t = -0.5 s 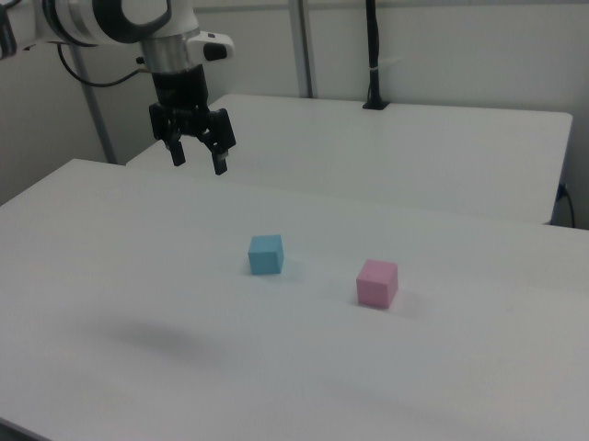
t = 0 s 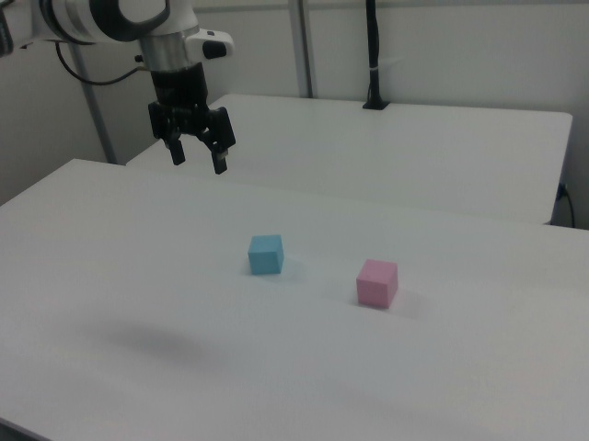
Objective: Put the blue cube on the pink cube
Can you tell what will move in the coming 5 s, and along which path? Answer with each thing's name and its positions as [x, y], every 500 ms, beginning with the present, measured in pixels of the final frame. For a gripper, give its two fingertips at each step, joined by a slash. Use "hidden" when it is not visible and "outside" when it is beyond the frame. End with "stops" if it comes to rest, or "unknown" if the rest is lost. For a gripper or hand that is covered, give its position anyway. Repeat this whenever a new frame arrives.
blue cube: [266, 255] [266, 255] [266, 255] [266, 255] [265, 253] [265, 253] [267, 251] [276, 246] [319, 249] [365, 252] [372, 254]
gripper: [221, 171]/[183, 164] [223, 172]/[183, 166] [261, 189]/[219, 187] [282, 236]/[244, 234] [278, 247]/[244, 246] [280, 244]/[245, 244] [284, 243]/[247, 243] [289, 253]/[265, 251] [339, 236]/[314, 231] [383, 258]/[357, 252] [398, 260]/[359, 252]

